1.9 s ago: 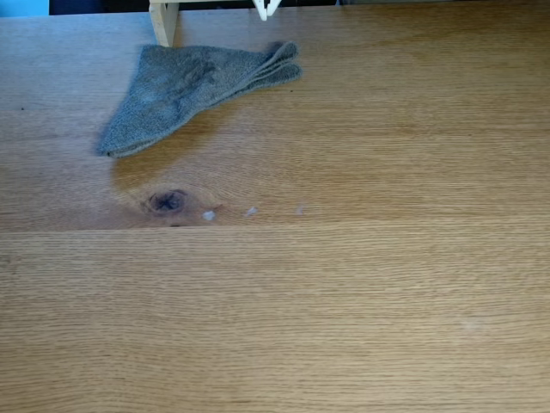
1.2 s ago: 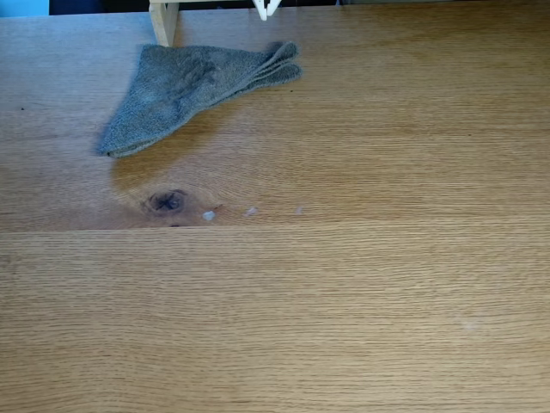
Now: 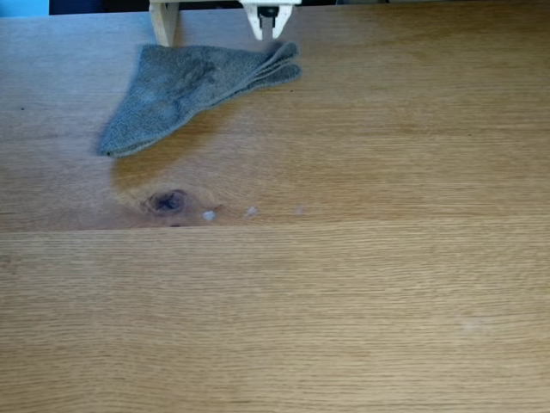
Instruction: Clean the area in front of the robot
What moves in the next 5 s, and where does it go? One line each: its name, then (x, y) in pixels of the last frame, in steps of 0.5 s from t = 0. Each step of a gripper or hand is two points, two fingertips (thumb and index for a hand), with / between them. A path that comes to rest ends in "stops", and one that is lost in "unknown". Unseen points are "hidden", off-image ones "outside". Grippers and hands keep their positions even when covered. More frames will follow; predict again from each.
gray cloth: (183, 88) (183, 88) (183, 88) (172, 99) (164, 106) (198, 97) (289, 70) (319, 118) (333, 185) (290, 209) (224, 220)
white robot gripper: (260, 39)/(275, 37) (196, 55)/(253, 61) (166, 77)/(217, 92) (152, 96)/(197, 111) (145, 107)/(174, 118) (181, 93)/(194, 95) (269, 59)/(287, 54) (301, 111)/(318, 105) (319, 185)/(335, 180) (274, 218)/(292, 213) (207, 228)/(225, 226)
human hand: outside outside (518, 4)/(510, 26) (512, 27)/(500, 53) (509, 34)/(493, 62) (509, 24)/(493, 52) outside outside outside outside (548, 134)/(548, 166)

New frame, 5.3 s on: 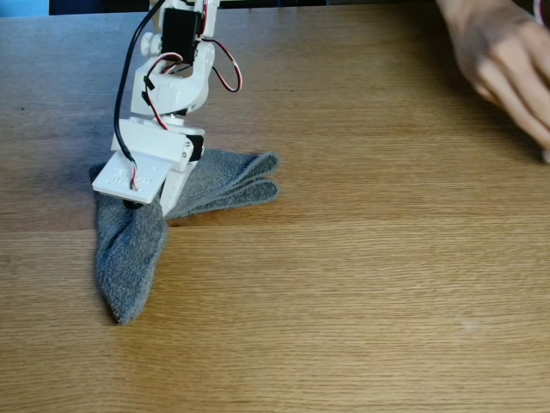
gray cloth: (163, 213) (242, 215) (377, 194) (350, 219) (195, 207) (247, 194) (240, 146) (232, 97) (224, 48) (206, 74) (187, 100)
white robot gripper: (148, 214)/(163, 217) (217, 222)/(235, 222) (366, 202)/(383, 198) (333, 231)/(352, 225) (175, 209)/(190, 212) (228, 204)/(245, 206) (221, 146)/(238, 149) (215, 89)/(231, 91) (209, 31)/(223, 34) (182, 33)/(210, 41) (155, 35)/(196, 49)
human hand: (548, 123)/(548, 155) outside outside (548, 153)/(548, 188) (548, 81)/(545, 112) outside outside outside outside outside outside

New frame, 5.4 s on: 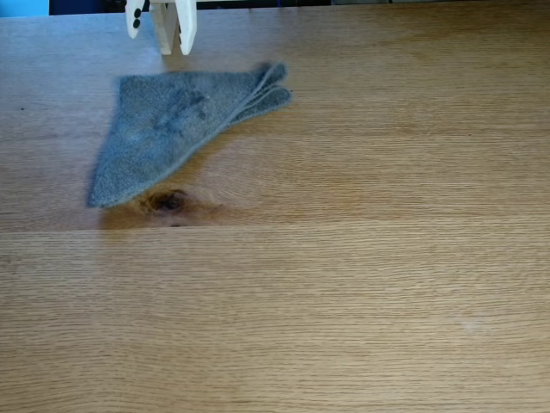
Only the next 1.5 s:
white robot gripper: (133, 37)/(186, 54) (181, 32)/(217, 42) (228, 27)/(249, 29) (276, 22)/(280, 16)

